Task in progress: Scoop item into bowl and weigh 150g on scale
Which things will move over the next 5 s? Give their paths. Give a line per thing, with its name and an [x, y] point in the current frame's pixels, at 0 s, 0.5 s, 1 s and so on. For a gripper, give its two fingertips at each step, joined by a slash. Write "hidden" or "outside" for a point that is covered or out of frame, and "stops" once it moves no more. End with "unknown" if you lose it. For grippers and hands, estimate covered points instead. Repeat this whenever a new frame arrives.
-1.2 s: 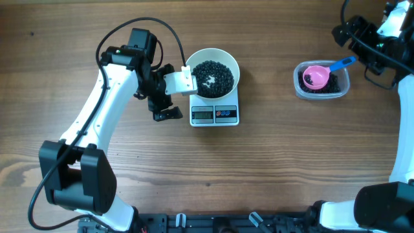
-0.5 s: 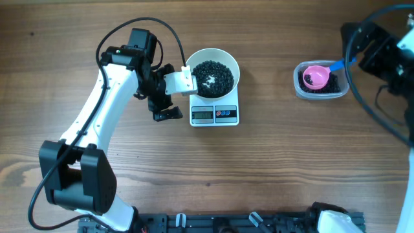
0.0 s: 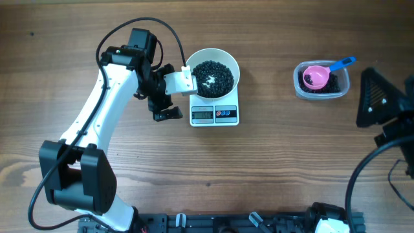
robot's right gripper: [367, 68]/[409, 75] [335, 151]/[373, 159] [386, 160]/outside outside/[386, 206] outside [342, 119]/[395, 117] [311, 114]/[354, 111] [294, 120]/[330, 117] stops

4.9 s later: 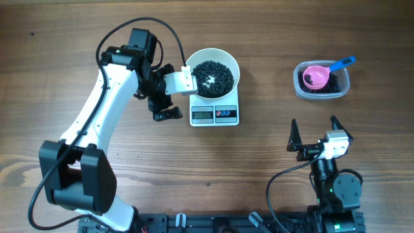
robot's left gripper: [177, 85]/[180, 115] [177, 85]/[180, 115] [178, 86]/[181, 115] [181, 79]/[183, 115] [159, 98]/[167, 141] [125, 84]/[167, 105] [113, 107]/[151, 116] [108, 117]/[141, 118] [114, 127]/[144, 122] stops

